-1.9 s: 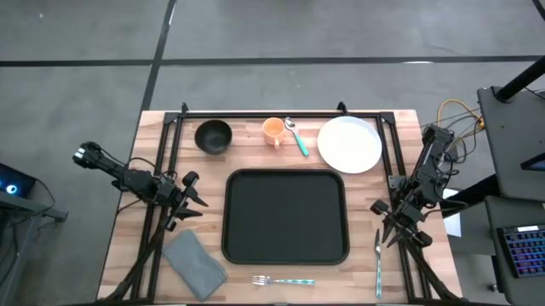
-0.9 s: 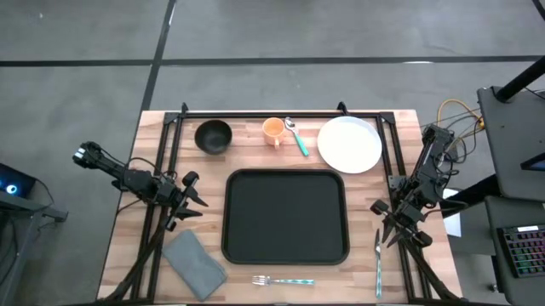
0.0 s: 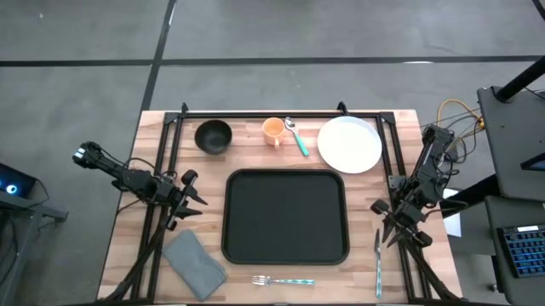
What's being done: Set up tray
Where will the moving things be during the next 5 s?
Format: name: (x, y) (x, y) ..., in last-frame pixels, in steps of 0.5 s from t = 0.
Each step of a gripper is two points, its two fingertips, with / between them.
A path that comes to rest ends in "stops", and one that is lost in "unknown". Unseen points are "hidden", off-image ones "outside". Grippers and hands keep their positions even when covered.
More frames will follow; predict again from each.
robot's left gripper: (207, 206)/(203, 213) (211, 189)/(210, 196) (211, 174)/(211, 180) (211, 174)/(211, 180) (210, 174)/(211, 180) (210, 174)/(211, 180) (211, 174)/(211, 180) (213, 177)/(213, 183) (215, 179)/(216, 185) (219, 187)/(220, 193) (219, 188)/(219, 194)
robot's right gripper: (387, 247)/(384, 244) (361, 183)/(361, 180) (363, 176)/(363, 173) (380, 149)/(382, 145) (383, 121)/(387, 118) (322, 126)/(325, 123) (276, 162)/(278, 159) (275, 130)/(277, 129) (265, 117)/(270, 114) (272, 116)/(280, 112) (272, 117)/(280, 113)

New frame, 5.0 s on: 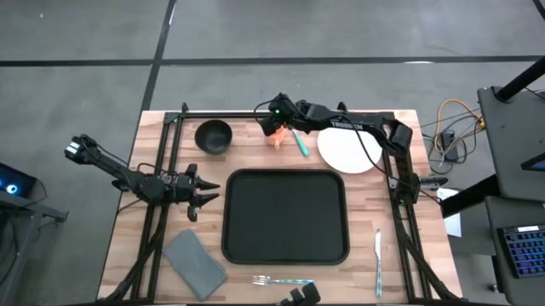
orange mug: (273, 131) (273, 131) (274, 132) (276, 135) (271, 150) (263, 171) (260, 166) (258, 172) (258, 175) (258, 172) (258, 169)
robot's left gripper: (219, 188)/(219, 194) (219, 188)/(219, 194) (219, 188)/(219, 194) (219, 187)/(219, 193) (221, 178)/(222, 184) (234, 176)/(238, 181) (241, 171)/(247, 175) (237, 168)/(242, 172) (242, 170)/(246, 174) (247, 181)/(251, 186) (245, 175)/(249, 180)
robot's right gripper: (272, 117)/(280, 113) (276, 123)/(284, 119) (280, 125)/(286, 123) (282, 126)/(283, 126) (275, 142)/(275, 142) (269, 161)/(269, 160) (265, 157)/(265, 156) (263, 164)/(263, 163) (260, 170)/(260, 170) (261, 164)/(261, 164) (259, 164)/(259, 163)

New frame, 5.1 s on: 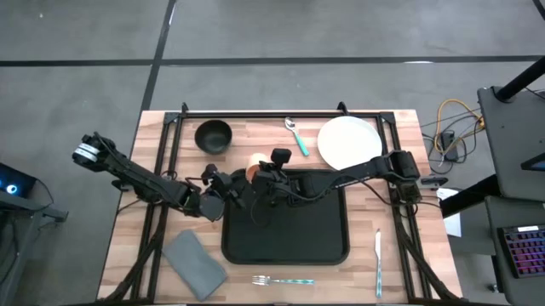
orange mug: (258, 168) (256, 168) (253, 169) (254, 169) (255, 169) (254, 178) (254, 190) (245, 182) (240, 179) (236, 182) (242, 184)
robot's left gripper: (244, 174)/(248, 178) (242, 171)/(245, 175) (241, 168)/(245, 171) (242, 167)/(245, 170) (244, 170)/(245, 170) (247, 174)/(247, 174) (247, 179)/(247, 179) (237, 170)/(237, 170) (232, 162)/(232, 162) (235, 168)/(235, 168) (243, 171)/(243, 171)
robot's right gripper: (260, 162)/(260, 162) (258, 162)/(258, 162) (254, 165)/(254, 164) (254, 164)/(255, 164) (251, 167)/(251, 167) (250, 170)/(250, 169) (264, 148)/(266, 143) (311, 170)/(313, 164) (311, 206)/(312, 202) (311, 216)/(312, 211) (311, 216)/(312, 212)

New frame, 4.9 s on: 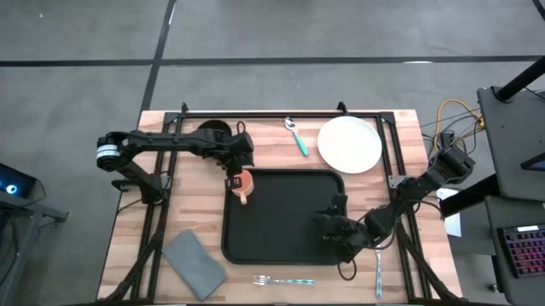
robot's left gripper: (242, 170)/(242, 170) (243, 173)/(243, 173) (248, 171)/(248, 173) (245, 167)/(245, 172) (246, 151)/(246, 158) (221, 160)/(221, 166) (225, 163)/(225, 169) (226, 168)/(226, 174) (226, 176)/(225, 182) (225, 180)/(224, 186) (225, 181)/(224, 187)
robot's right gripper: (311, 216)/(312, 212) (311, 216)/(312, 212) (311, 216)/(312, 212) (312, 211)/(313, 206) (346, 180)/(350, 174) (364, 160)/(373, 157) (369, 149)/(379, 151) (361, 158)/(370, 161) (366, 163)/(374, 167) (364, 167)/(370, 171) (365, 167)/(366, 167)

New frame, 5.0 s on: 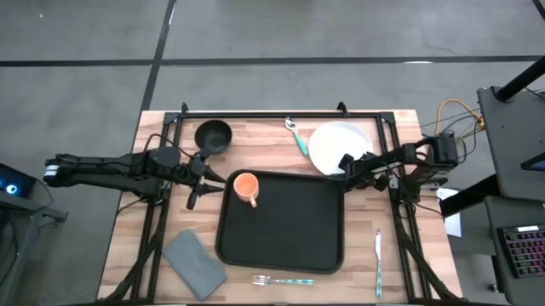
white plate: (341, 150) (344, 146) (338, 149) (326, 170) (314, 195) (300, 209) (284, 221) stops
robot's left gripper: (225, 181)/(224, 187) (226, 182)/(224, 188) (231, 187)/(230, 193) (232, 175)/(231, 181) (231, 174)/(230, 180) (231, 173)/(230, 179) (231, 173)/(230, 179) (231, 173)/(230, 180) (231, 173)/(230, 180) (231, 174)/(230, 180) (220, 151)/(223, 156)
robot's right gripper: (365, 167)/(366, 167) (373, 153)/(373, 153) (373, 145)/(374, 145) (353, 149)/(354, 149) (338, 174)/(338, 174) (322, 186)/(322, 186) (303, 193)/(303, 193) (301, 193)/(301, 193) (302, 194)/(302, 194) (303, 193)/(305, 191) (310, 186)/(313, 181)

